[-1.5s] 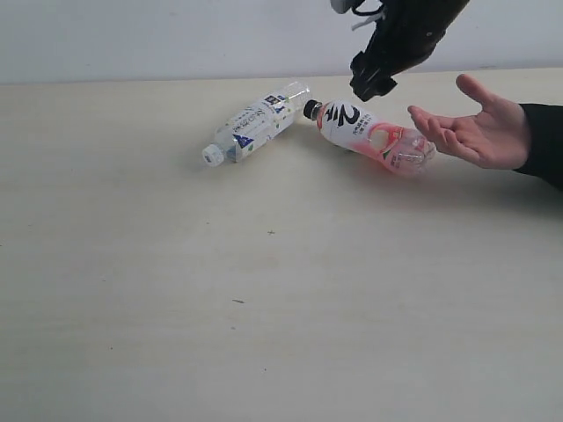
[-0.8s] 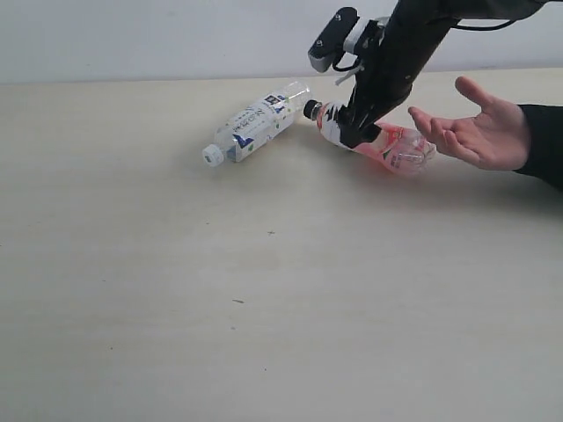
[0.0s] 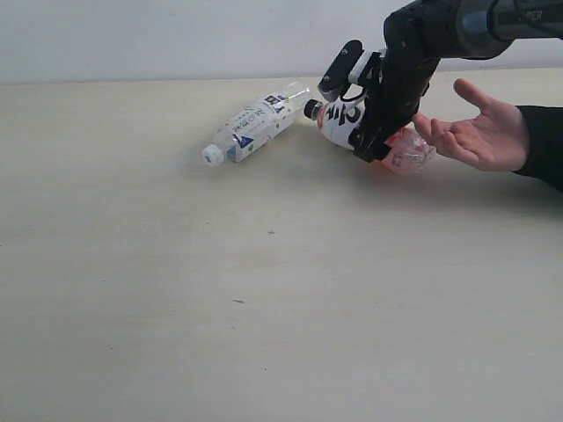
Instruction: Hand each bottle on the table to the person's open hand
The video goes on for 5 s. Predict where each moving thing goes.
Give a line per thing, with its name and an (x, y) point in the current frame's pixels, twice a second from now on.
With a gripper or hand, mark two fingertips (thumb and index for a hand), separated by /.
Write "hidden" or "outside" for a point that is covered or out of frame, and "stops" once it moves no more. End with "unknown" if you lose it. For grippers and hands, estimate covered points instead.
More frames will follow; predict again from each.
pink-labelled bottle with black cap: (371, 137) (373, 136) (375, 134) (376, 133) (380, 113) (409, 46) (467, 37) (519, 93) (507, 130) (494, 122) (488, 140)
person's hand: (457, 84)/(413, 115) (458, 82)/(412, 119) (459, 81)/(411, 123) (460, 80)/(411, 126) (465, 79)/(416, 132) (464, 76)/(406, 126) (464, 75)/(403, 120) (464, 75)/(405, 120) (465, 78)/(409, 114) (468, 79)/(420, 108) (471, 79)/(421, 115)
robot's right gripper: (367, 164)/(396, 121) (372, 156)/(390, 130) (372, 155)/(390, 129) (373, 155)/(390, 129) (373, 137)/(392, 111) (372, 64)/(402, 39) (424, 29)/(473, 13) (488, 82)/(545, 70) (476, 135)/(522, 125) (465, 129)/(507, 118) (460, 147)/(501, 135)

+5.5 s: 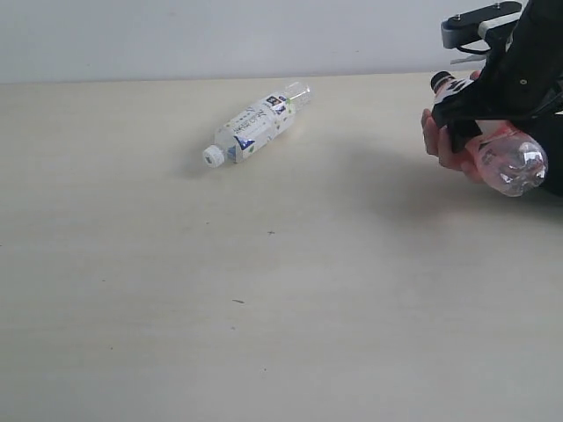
person's hand: (475, 75)/(427, 112) (480, 65)/(431, 103) outside outside outside outside outside (547, 2)/(512, 11) (475, 50)/(435, 68) (453, 69)/(413, 88) (448, 76)/(405, 97)
robot's right gripper: (452, 151)/(513, 134) (469, 59)/(543, 43) outside outside outside outside outside outside outside outside outside

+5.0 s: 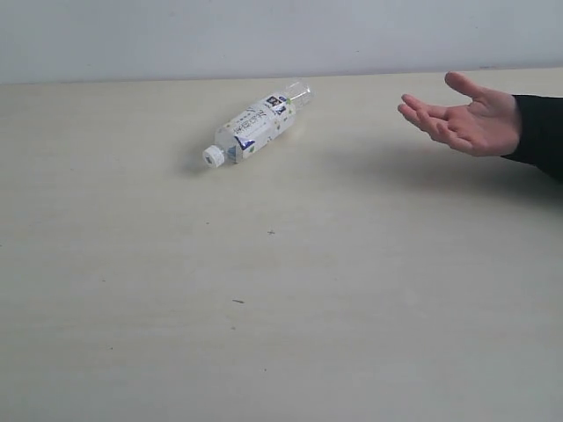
person's hand: (448, 76)/(405, 97) (445, 80)/(404, 98) (442, 85)/(405, 100) (442, 86)/(405, 100) (442, 86)/(405, 100) (442, 86)/(406, 100) (442, 88)/(403, 103) (441, 89)/(401, 105) stops
robot's left gripper: outside outside outside outside outside outside outside (77, 38)/(77, 38) (221, 89)/(222, 89) (235, 89)/(267, 106) (243, 78)/(281, 105)

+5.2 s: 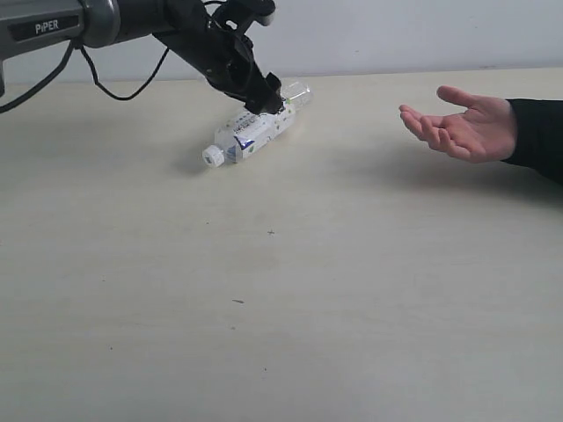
white-labelled bottle with white cap: (258, 124) (258, 124) (256, 122) (250, 103) (211, 84) (381, 84) (448, 88) (467, 92) (470, 125) (468, 129) (466, 133)
person's hand: (440, 91)/(402, 108) (439, 92)/(402, 109) (439, 92)/(402, 109) (439, 92)/(402, 109) (439, 92)/(402, 110) (439, 92)/(403, 110) (442, 95)/(408, 118) (449, 97)/(412, 125) (453, 100)/(415, 132) (457, 100)/(417, 134) (460, 100)/(417, 136)
robot's left gripper: (242, 90)/(278, 117) (243, 116)/(276, 144) (246, 120)/(272, 143) (236, 102)/(268, 122) (191, 85)/(238, 95) (358, 90)/(422, 70) (421, 107)/(481, 76) (447, 112)/(495, 73) (450, 145)/(495, 112) (447, 153)/(492, 119) (444, 152)/(490, 117)

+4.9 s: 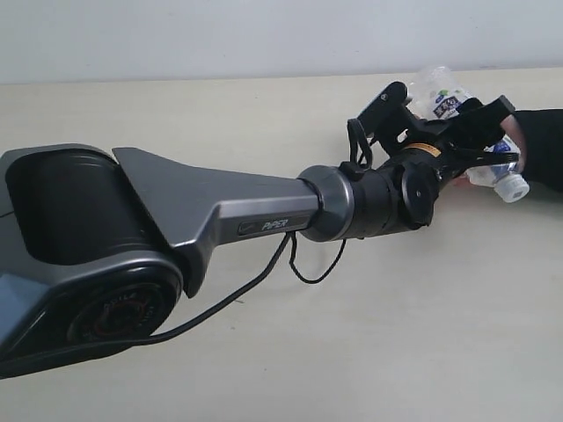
white-labelled bottle with white cap: (466, 133) (467, 131) (467, 130) (468, 128) (464, 125) (460, 121) (457, 118) hidden hidden hidden hidden
person's hand: (459, 100)/(418, 136) (463, 99)/(415, 135) (467, 98)/(411, 135) (471, 97)/(408, 134) (475, 95)/(404, 132) (479, 94)/(401, 130) (482, 92)/(398, 128) outside outside outside outside
robot's left gripper: (444, 152)/(490, 117) (452, 155)/(498, 118) (450, 160)/(495, 121) (453, 108)/(507, 64) (436, 2)/(438, 2) outside outside outside outside outside outside

